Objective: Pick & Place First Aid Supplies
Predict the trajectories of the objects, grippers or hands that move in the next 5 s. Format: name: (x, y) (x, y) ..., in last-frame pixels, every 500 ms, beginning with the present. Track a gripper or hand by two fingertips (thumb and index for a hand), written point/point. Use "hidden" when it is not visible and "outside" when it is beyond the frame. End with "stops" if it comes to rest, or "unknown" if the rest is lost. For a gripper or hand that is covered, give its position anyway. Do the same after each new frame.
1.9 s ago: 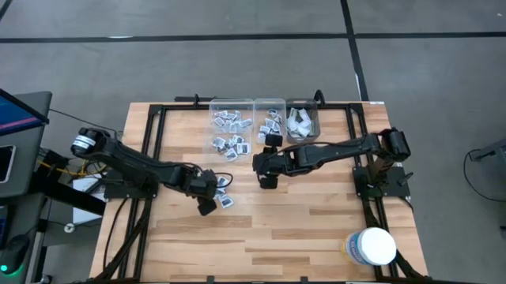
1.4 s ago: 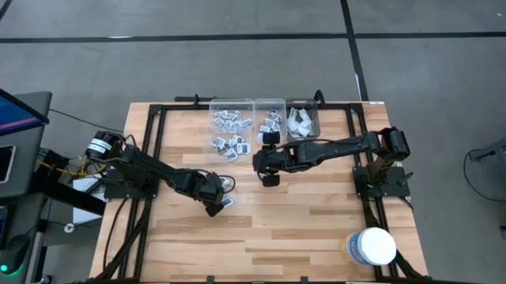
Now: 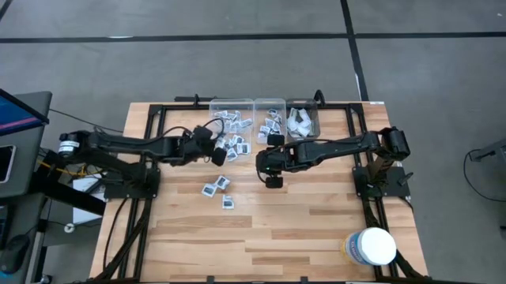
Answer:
robot's left gripper: (216, 141)/(216, 141) (216, 142)/(219, 144) (220, 155)/(223, 159) (213, 176)/(216, 180) (210, 188)/(213, 193) (207, 192)/(210, 196) (207, 194)/(209, 196) (209, 194)/(209, 194) (215, 194)/(215, 194) (213, 191)/(213, 191) (208, 189)/(208, 189)
robot's right gripper: (264, 163)/(265, 157) (266, 163)/(266, 157) (266, 162)/(266, 155) (285, 133)/(288, 127) (303, 131)/(306, 125) (303, 138)/(305, 132) (301, 149)/(302, 142) (318, 143)/(319, 136) (342, 146)/(341, 139) (323, 161)/(322, 155) (316, 163)/(316, 157)

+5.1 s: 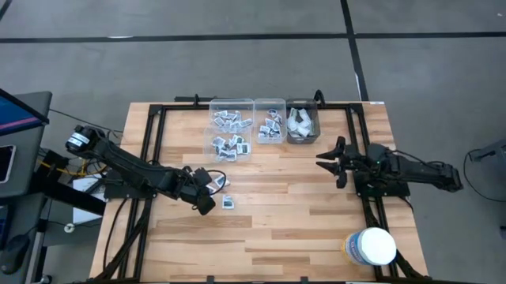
small white antiseptic packet: (210, 190) (210, 190) hidden hidden hidden hidden hidden hidden (228, 143) stops
robot's left gripper: (208, 189)/(208, 190) (202, 185)/(206, 191) (202, 190)/(206, 194) (212, 188)/(212, 188) (221, 145)/(222, 145) (219, 132)/(219, 132) (219, 129)/(219, 129) (221, 134)/(225, 136) (231, 166)/(232, 171) (221, 189)/(219, 196) (216, 183)/(215, 189)

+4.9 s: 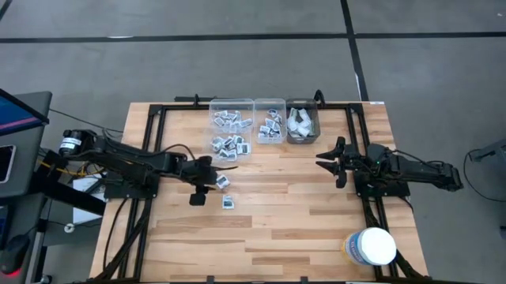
small white antiseptic packet: (222, 182) (222, 182) (222, 182) (222, 180) (224, 171) (227, 163) (230, 155) stops
robot's left gripper: (216, 183)/(215, 189) (219, 184)/(217, 190) (220, 185)/(218, 191) (219, 190)/(219, 190) (221, 176)/(221, 176) (222, 158)/(222, 158) (226, 149)/(226, 150) (226, 147)/(226, 151) (226, 148)/(227, 152) (235, 172)/(235, 177) (233, 179)/(233, 184)

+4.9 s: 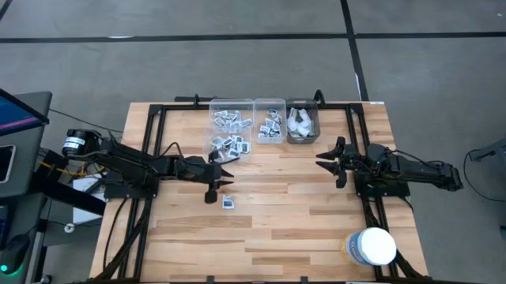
small white antiseptic packet: (228, 203) (228, 203) (228, 203) (228, 203) (229, 203) (230, 202) (230, 200) (232, 192) (229, 177) (225, 159) (221, 144)
robot's left gripper: (234, 177)/(233, 182) (227, 190)/(227, 194) (228, 197)/(227, 201) (230, 196)/(229, 201) (229, 197)/(228, 201) (229, 199)/(228, 200) (229, 199)/(228, 199) (232, 189)/(232, 189) (234, 182)/(233, 183) (227, 150)/(227, 150) (218, 140)/(218, 140)

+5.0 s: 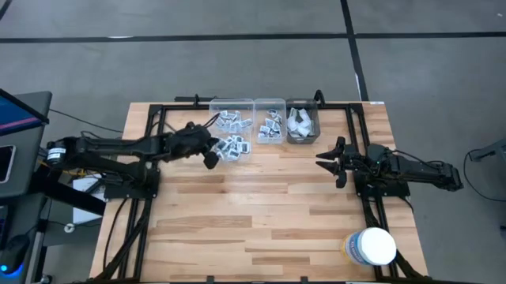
robot's left gripper: (218, 140)/(218, 140) (220, 131)/(221, 131) (222, 135)/(222, 135) (222, 136)/(222, 136) (222, 136)/(225, 139) (224, 139)/(226, 142) (221, 157)/(222, 162) (196, 153)/(196, 157) (193, 160)/(193, 164) (200, 164)/(200, 168) (201, 172)/(201, 176)

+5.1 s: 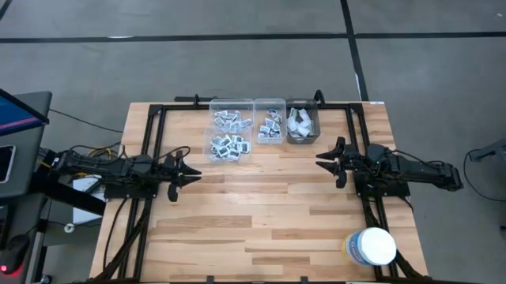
human hand: outside outside outside outside outside outside (0, 275)/(5, 262) (0, 256)/(7, 246) stops

